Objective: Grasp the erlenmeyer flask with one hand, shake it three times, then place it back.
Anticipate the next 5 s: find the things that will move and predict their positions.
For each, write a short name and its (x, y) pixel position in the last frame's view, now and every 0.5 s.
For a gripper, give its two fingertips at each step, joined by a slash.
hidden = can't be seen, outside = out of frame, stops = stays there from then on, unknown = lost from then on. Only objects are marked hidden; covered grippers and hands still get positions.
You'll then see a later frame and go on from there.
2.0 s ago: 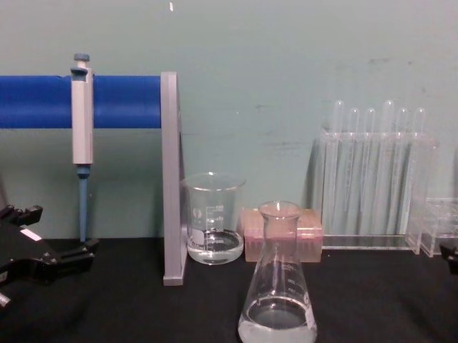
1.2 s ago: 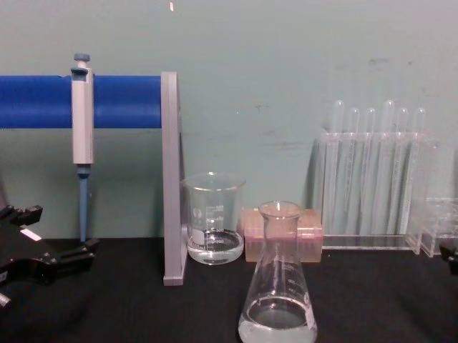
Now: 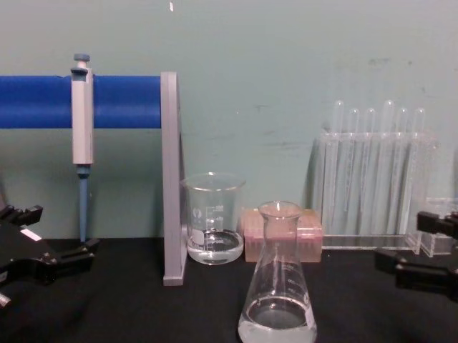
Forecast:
robot's right gripper: (377, 256)/(417, 220) (341, 258)/(378, 222) (323, 255)/(358, 221) (304, 253)/(338, 221) (287, 253)/(319, 220) (271, 248)/(303, 216) (259, 246)/(291, 215) (254, 242)/(286, 212) (252, 239)/(284, 209) stops

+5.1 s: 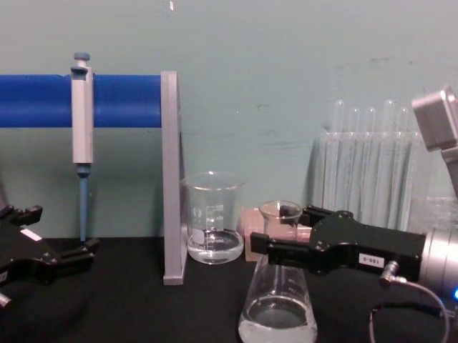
glass erlenmeyer flask: (278, 277) (279, 277) (279, 276) (282, 270) (289, 255) (296, 241) (290, 241) (276, 251) (262, 260) (278, 247) (336, 226)
robot's right gripper: (253, 237)/(282, 211) (260, 230)/(275, 217) (260, 230)/(275, 217) (266, 220)/(281, 207) (278, 184)/(295, 173) (283, 180)/(300, 170) (285, 178)/(303, 167) (259, 189)/(276, 175) (246, 201)/(263, 184) (263, 188)/(283, 173) (320, 171)/(343, 160)

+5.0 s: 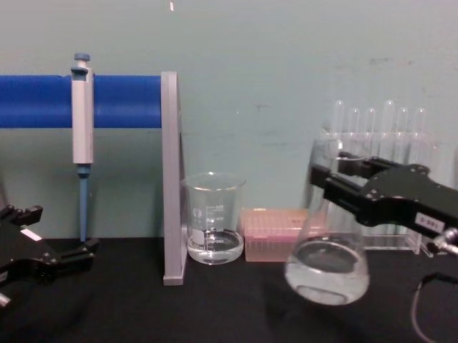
glass erlenmeyer flask: (336, 226) (363, 225) (378, 226) (336, 237) (300, 245) (290, 246) (294, 243) (348, 221) (390, 210) (397, 213) (353, 226)
robot's right gripper: (320, 171)/(343, 160) (366, 170)/(391, 162) (366, 172)/(391, 164) (318, 182)/(341, 171) (270, 193)/(291, 178) (256, 199)/(276, 182) (275, 183)/(295, 169) (336, 160)/(360, 151) (391, 155)/(416, 148) (390, 159)/(415, 153) (336, 170)/(358, 161)

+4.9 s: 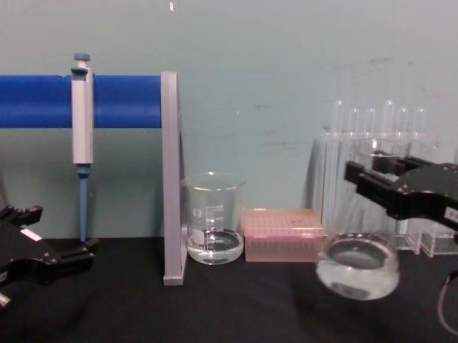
glass erlenmeyer flask: (364, 223) (309, 237) (296, 244) (299, 243) (296, 246) (293, 248) (286, 257) (283, 264) (282, 268) (281, 273) (281, 278)
robot's right gripper: (350, 168)/(373, 159) (295, 178)/(315, 166) (280, 185)/(300, 172) (286, 184)/(305, 172) (284, 185)/(302, 174) (279, 192)/(296, 181) (269, 204)/(286, 192) (265, 211)/(281, 199) (263, 218)/(279, 206) (262, 225)/(278, 212) (260, 232)/(276, 218)

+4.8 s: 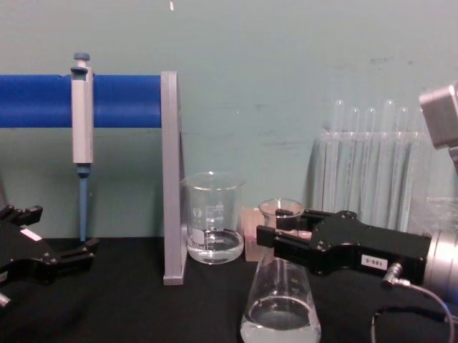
robot's right gripper: (261, 229)/(277, 216) (260, 234)/(276, 220) (260, 236)/(276, 223) (260, 237)/(277, 223) (260, 238)/(277, 224) (254, 245)/(280, 223) (251, 247)/(286, 218) (251, 247)/(286, 217) (254, 254)/(289, 222) (280, 260)/(315, 228) (320, 272)/(356, 240)

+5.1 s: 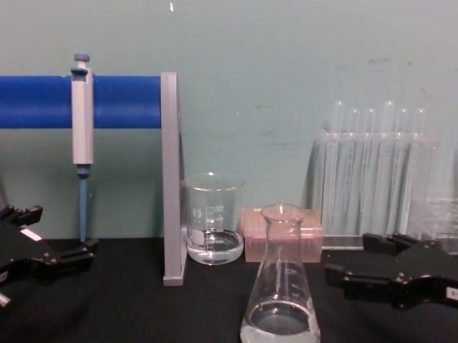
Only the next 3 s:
robot's right gripper: (328, 271)/(365, 240) (349, 240)/(395, 215) (364, 212)/(417, 198) (375, 222)/(429, 211) (375, 236)/(430, 225) stops

